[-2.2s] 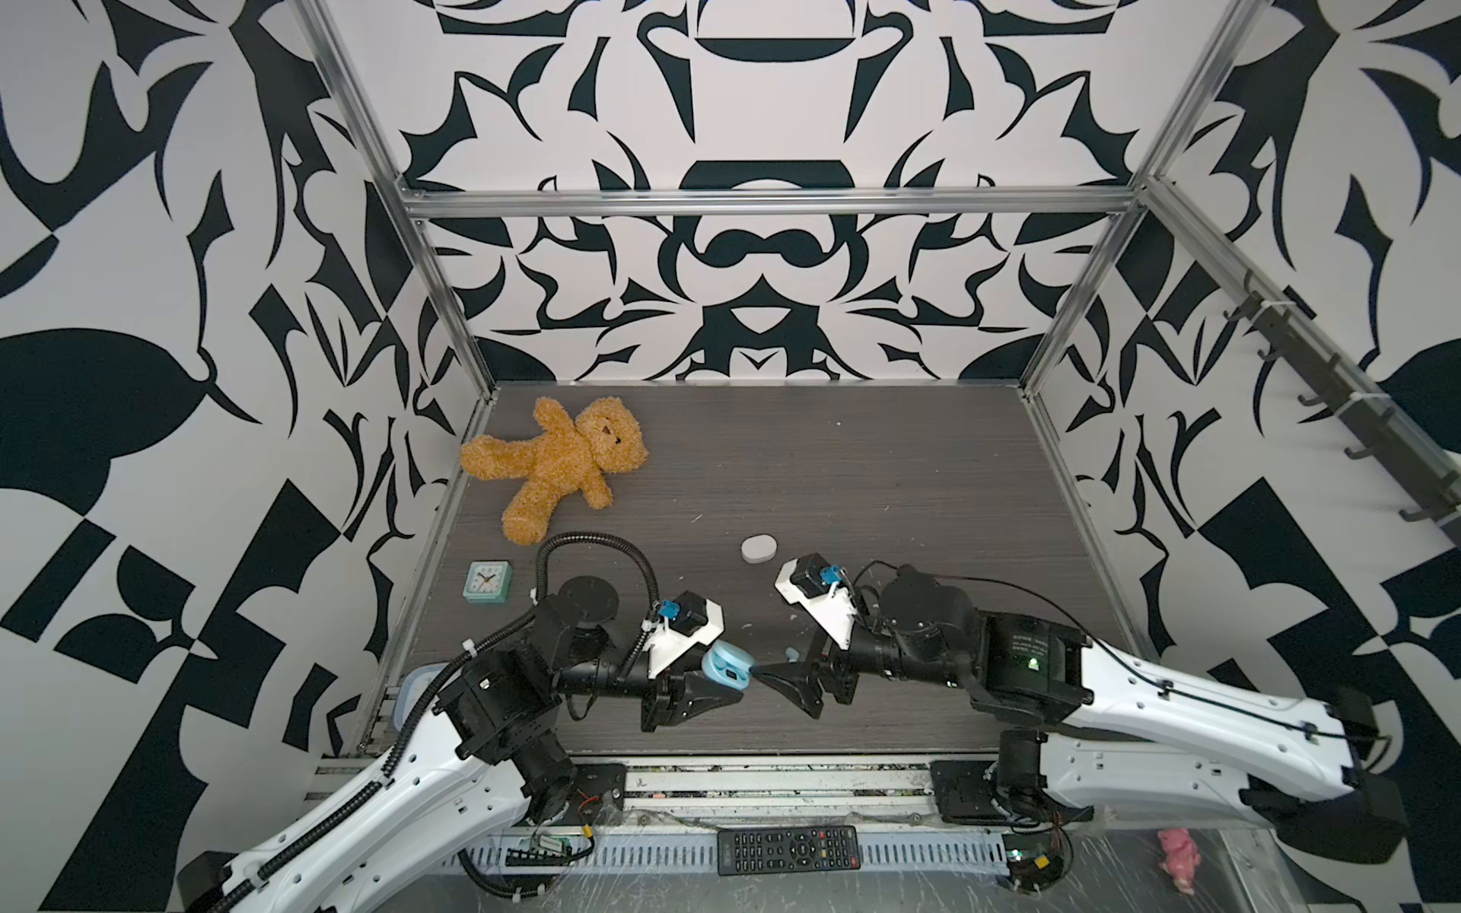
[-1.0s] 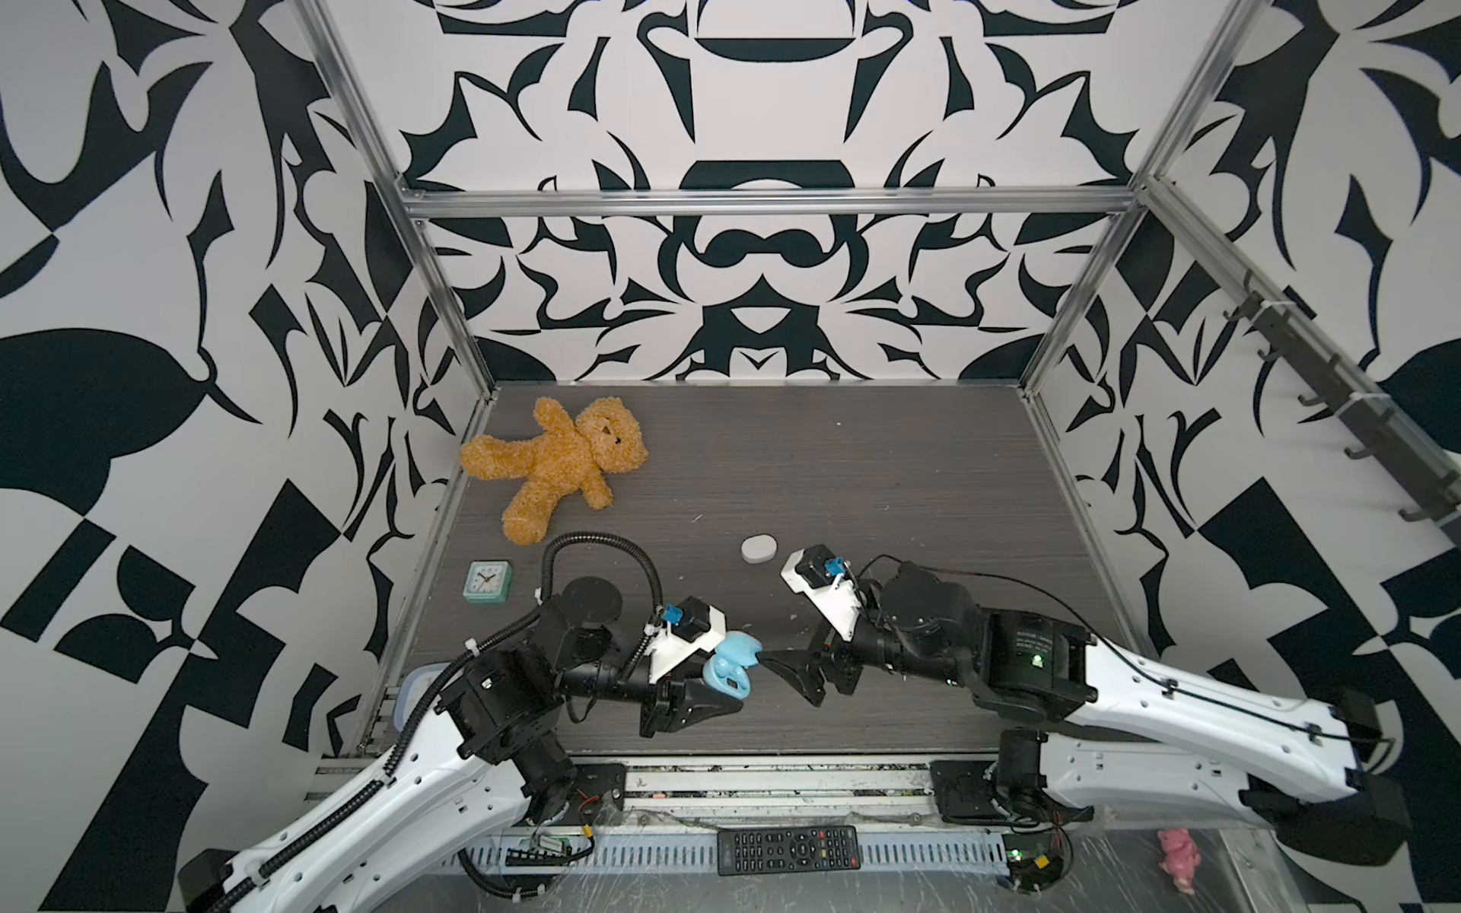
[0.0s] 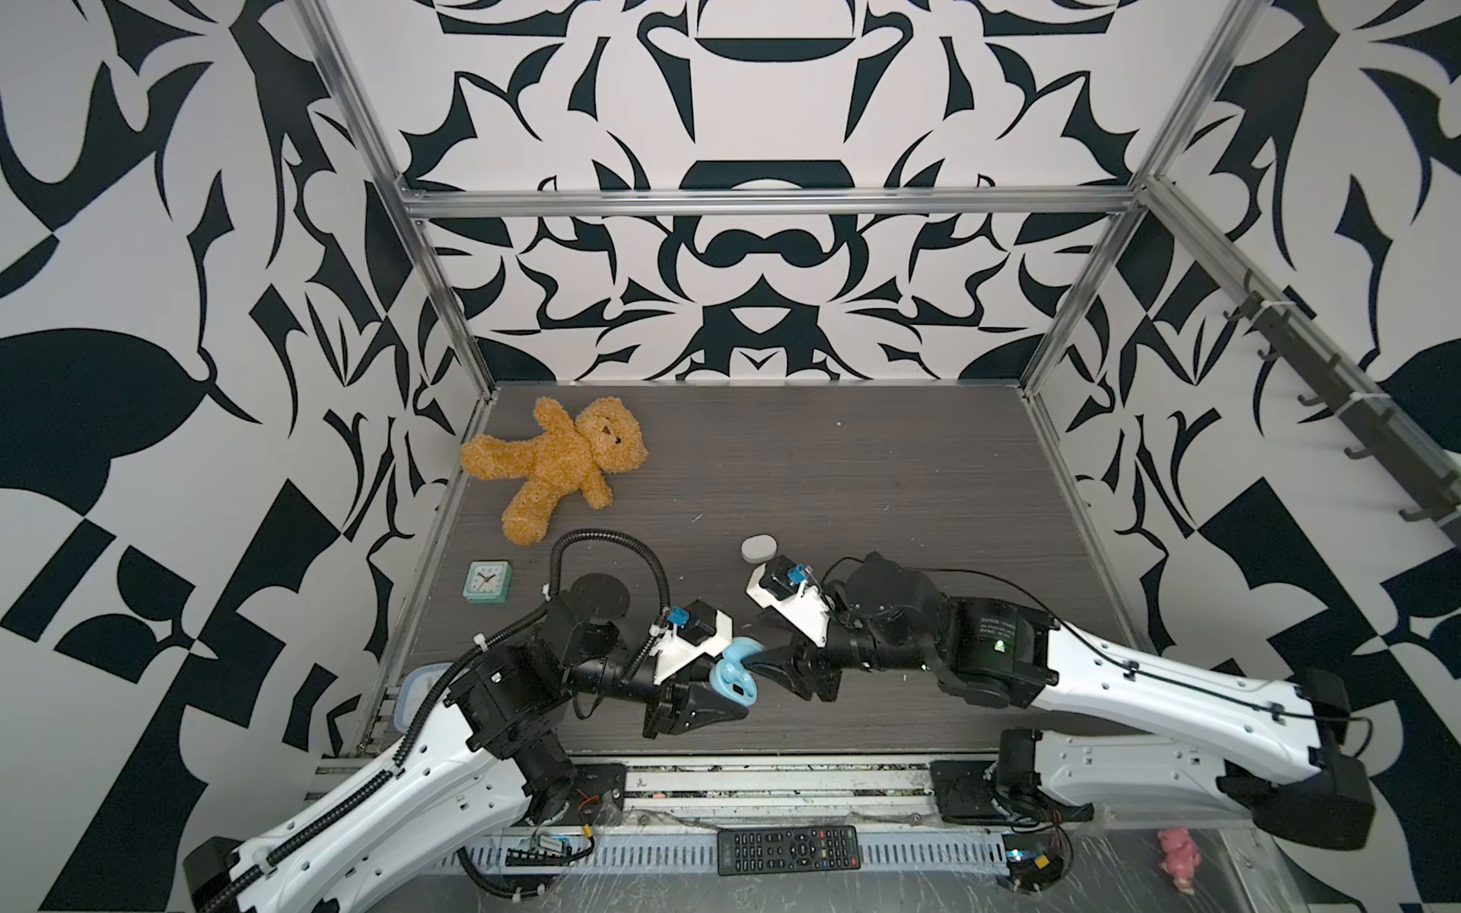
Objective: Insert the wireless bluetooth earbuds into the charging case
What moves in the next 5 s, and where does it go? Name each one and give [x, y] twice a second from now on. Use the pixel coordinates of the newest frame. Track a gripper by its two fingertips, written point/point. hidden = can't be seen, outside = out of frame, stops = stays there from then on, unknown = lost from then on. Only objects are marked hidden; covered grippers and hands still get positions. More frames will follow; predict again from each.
light blue charging case: [735, 671] [735, 671] [736, 670] [739, 667] [748, 652] [775, 598] [778, 577] [773, 579] stops
robot's left gripper: [745, 679]/[745, 713] [745, 678]/[746, 712] [746, 677]/[747, 711] [746, 678]/[747, 711] [745, 649]/[750, 725] [711, 600]/[739, 674] [627, 537]/[690, 576] [614, 534]/[679, 567] stops
robot's right gripper: [743, 660]/[758, 621] [743, 656]/[749, 636] [743, 654]/[747, 642] [745, 653]/[747, 647] [752, 643]/[754, 638] [793, 567]/[795, 562] [782, 555]/[784, 550] [774, 566]/[775, 561] stops

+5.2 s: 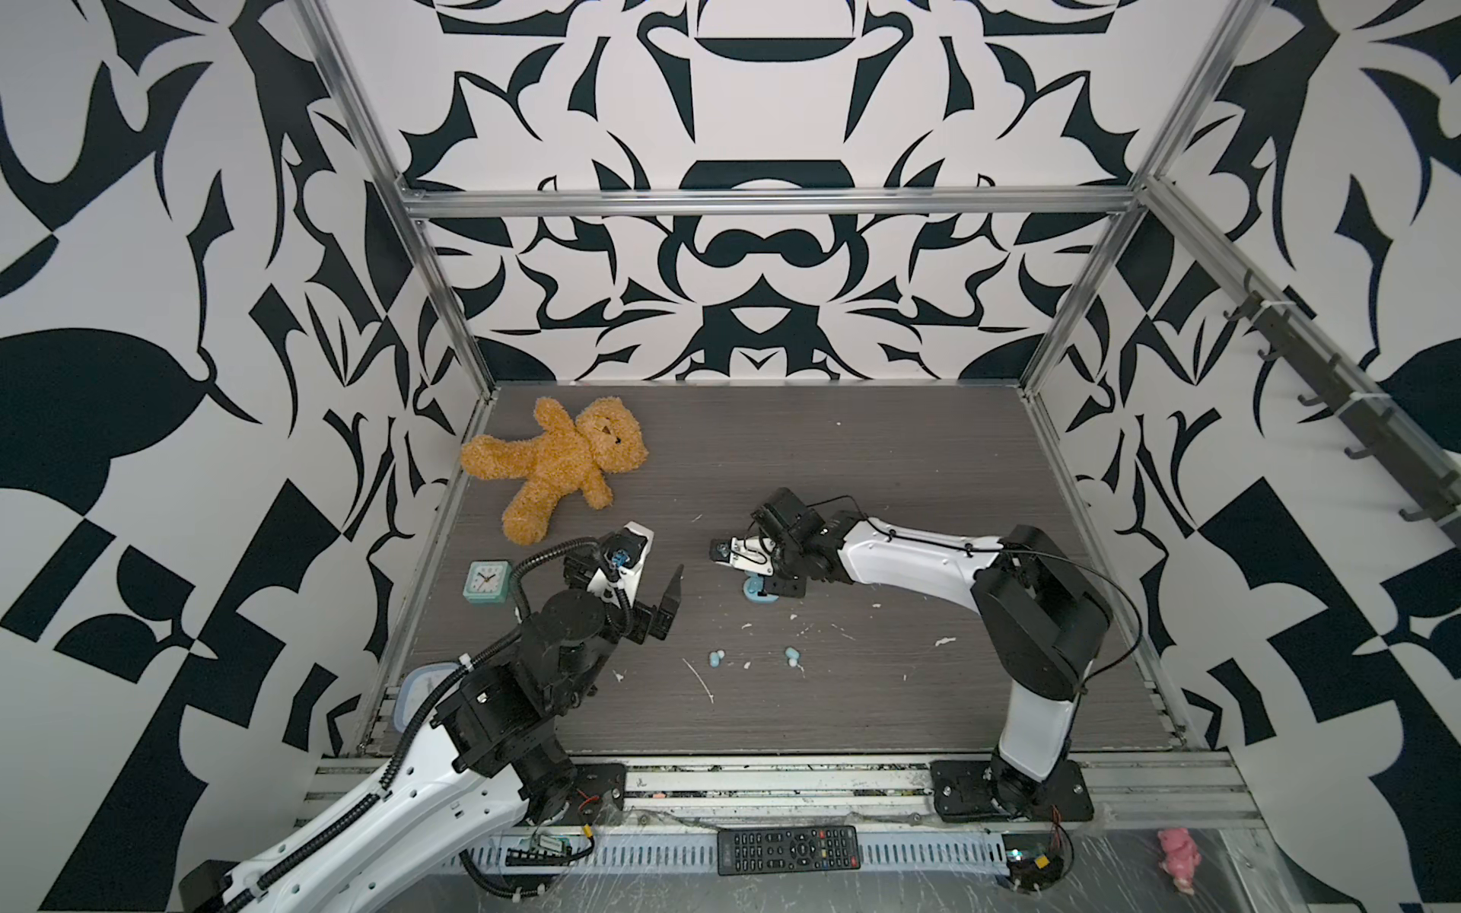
robot's right gripper: [763, 571]/[763, 565] [761, 582]/[763, 563] [757, 581]/[760, 549] [752, 562]/[770, 498] [778, 533]/[827, 488] [788, 581]/[839, 565] [776, 664]/[818, 653] [774, 670]/[813, 663] [768, 673]/[805, 667] [759, 674]/[793, 667] [745, 671]/[778, 664]

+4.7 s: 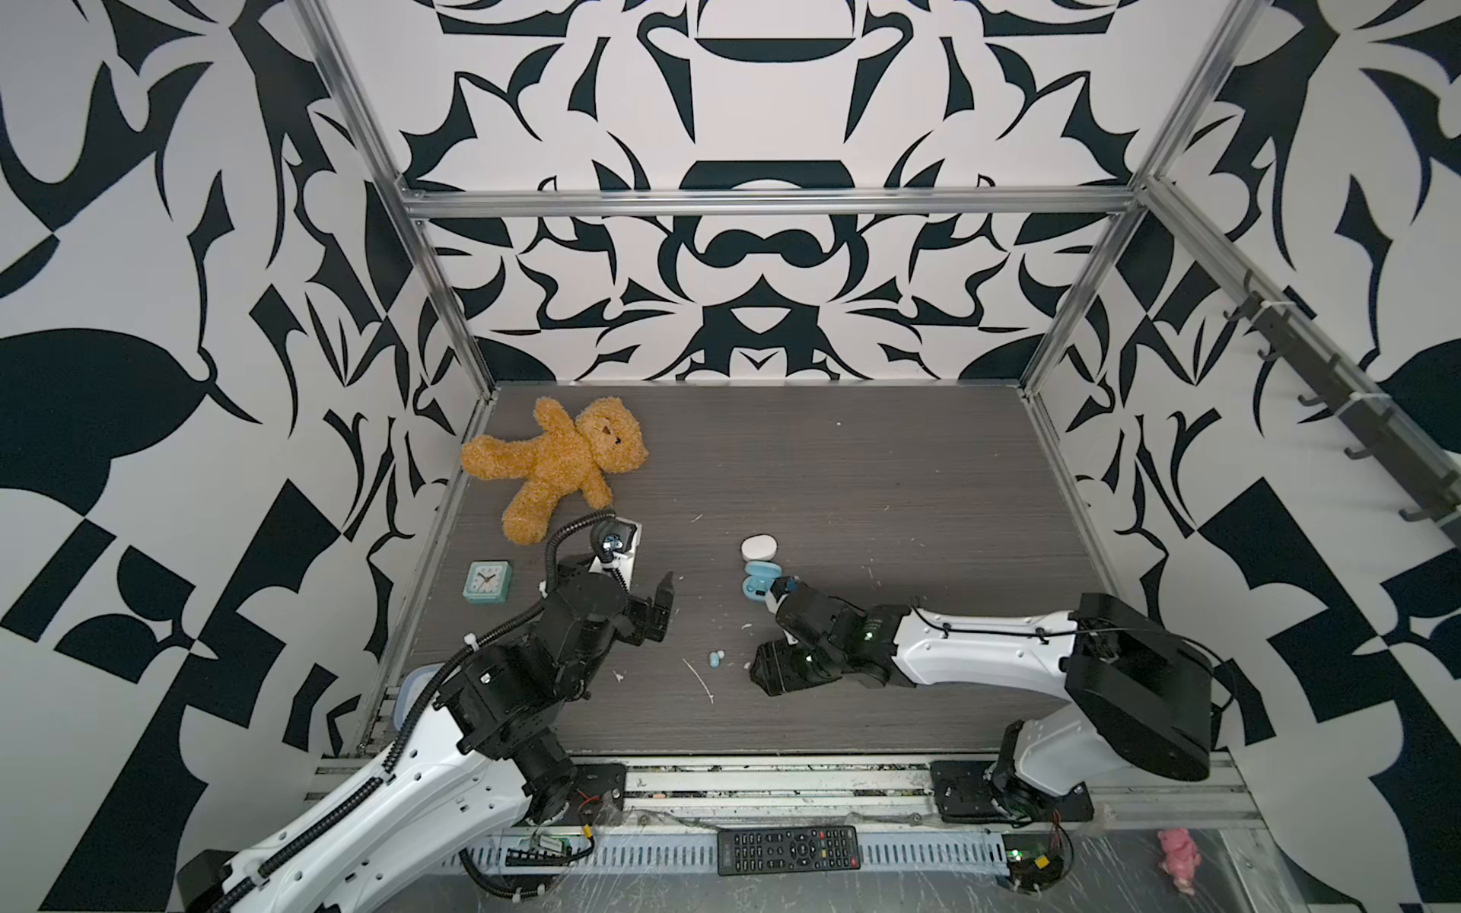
robot's right gripper: [752, 676]/[787, 668] [745, 669]/[779, 661] [770, 656]/[804, 651] [784, 653]/[809, 654] [787, 653]/[807, 656] [784, 655]/[802, 657] [782, 655]/[798, 657] [776, 652]/[790, 653] stops

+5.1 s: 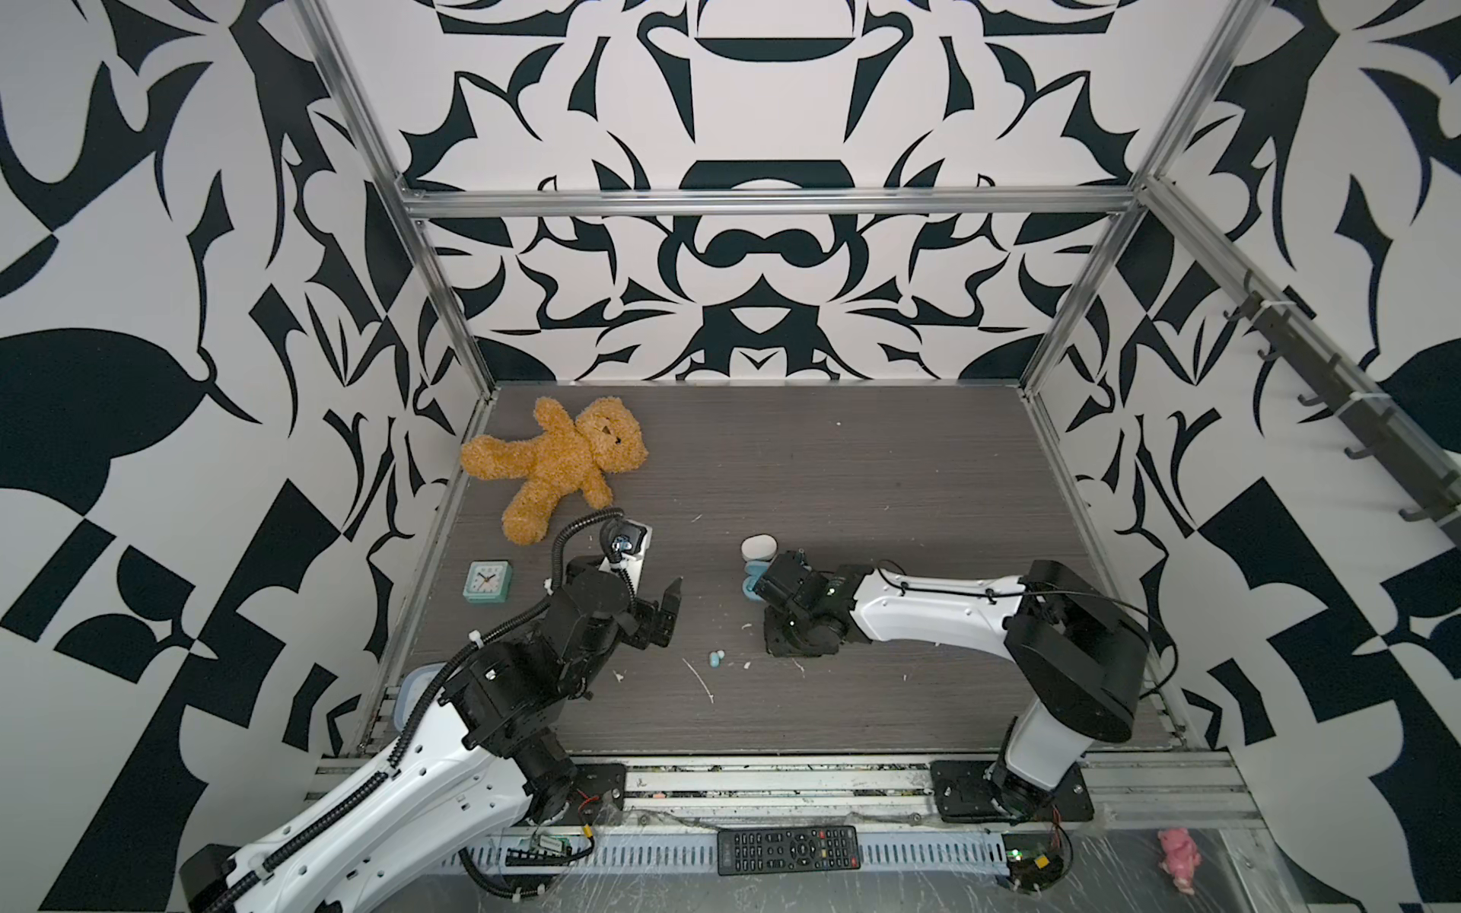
robot's left gripper: [614, 557]/[678, 582] [614, 557]/[679, 582] [615, 557]/[679, 582] [615, 557]/[679, 582] [615, 557]/[680, 583] [630, 564]/[691, 594] [641, 571]/[700, 603] stops
robot's right gripper: [776, 642]/[789, 643] [776, 642]/[790, 642] [779, 641]/[789, 640] [779, 639]/[788, 638] [783, 606]/[791, 605] [771, 577]/[779, 575] [764, 584]/[771, 581] stops

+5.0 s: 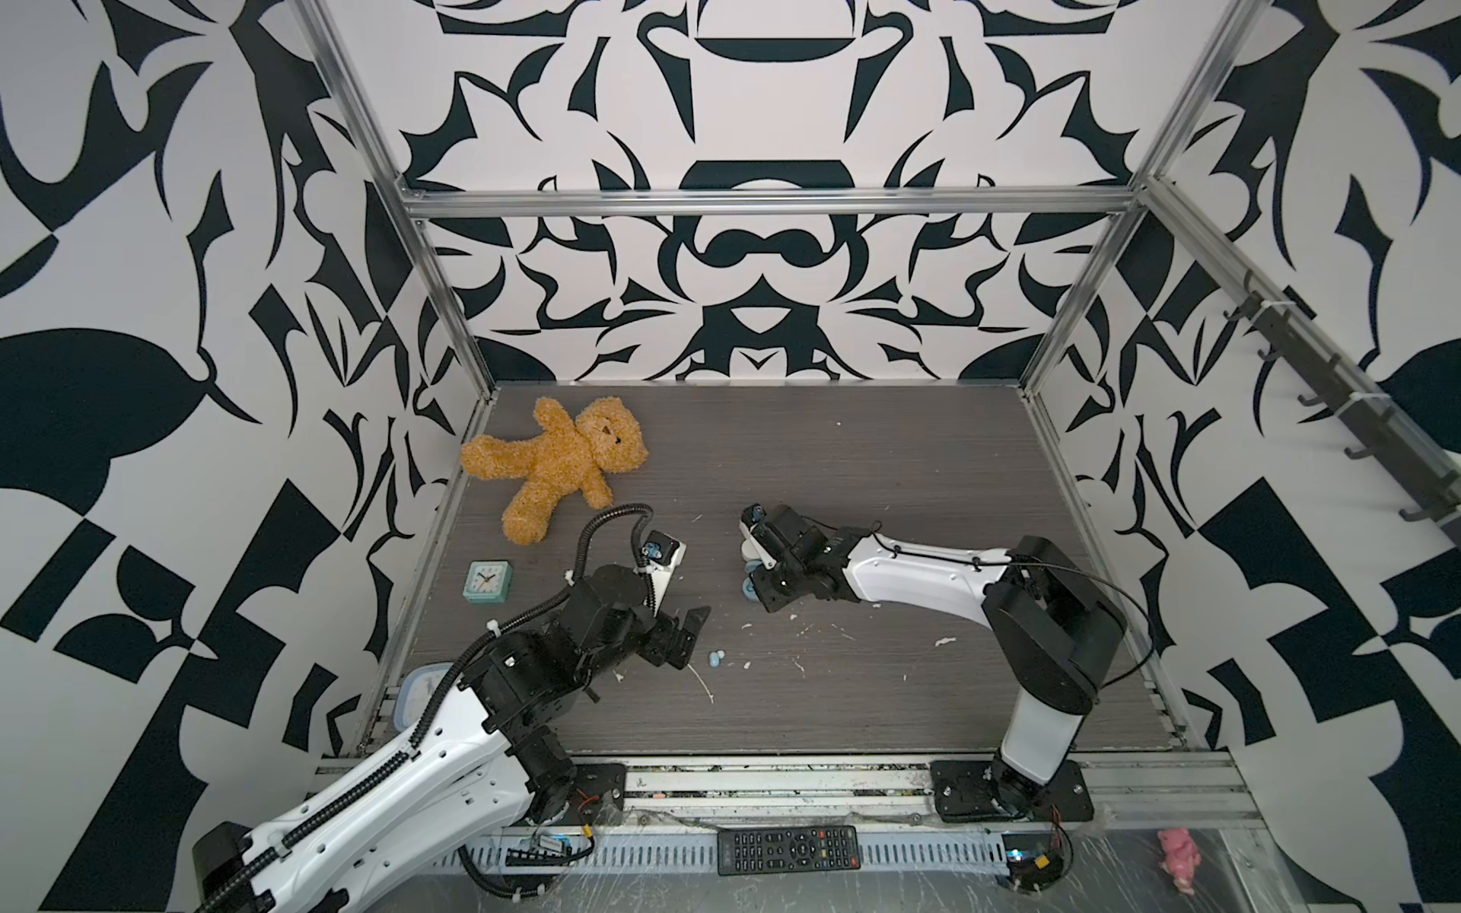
robot's right gripper: [761, 585]/[768, 581] [762, 586]/[768, 582] [762, 586]/[768, 583] [762, 587]/[768, 583] [761, 587]/[770, 582] [762, 588]/[772, 582] [763, 589]/[774, 582] [765, 590]/[778, 582] [765, 585]/[779, 577] [762, 575]/[786, 564] [729, 629]/[764, 616]

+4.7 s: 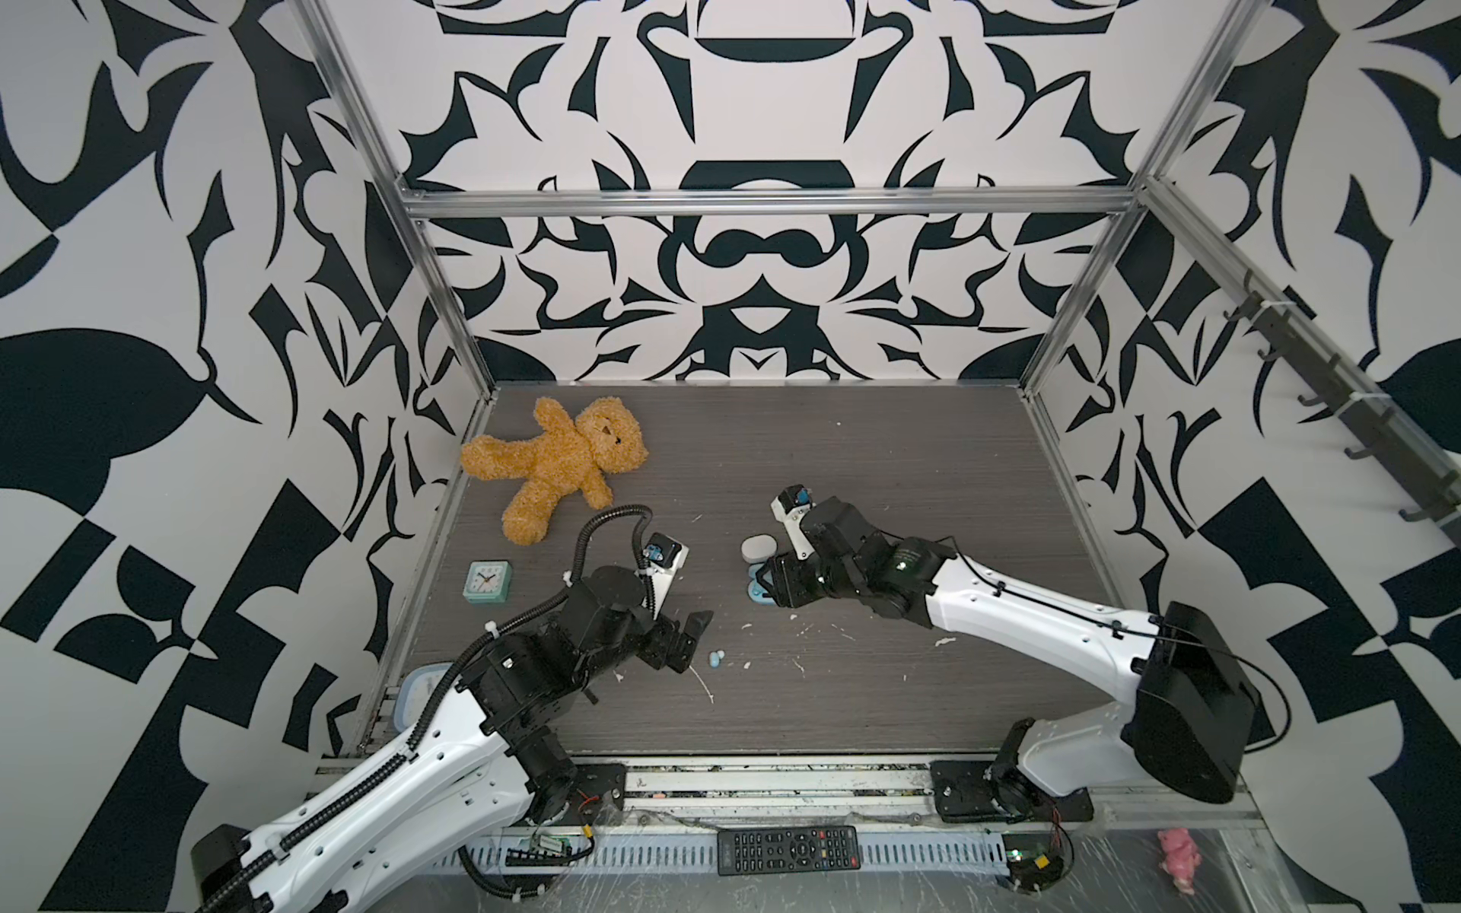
robot's left gripper: [654, 579]/[709, 615] [619, 579]/[682, 604] [580, 575]/[649, 589] [584, 573]/[652, 586] stops
robot's right gripper: [757, 578]/[786, 568] [713, 653]/[749, 639] [695, 685]/[734, 669] [679, 682]/[720, 668] [665, 680]/[705, 666] [660, 672]/[698, 660] [675, 653]/[712, 639] [686, 665]/[722, 654] [673, 669]/[708, 662] [662, 682]/[697, 676] [674, 670]/[709, 660]

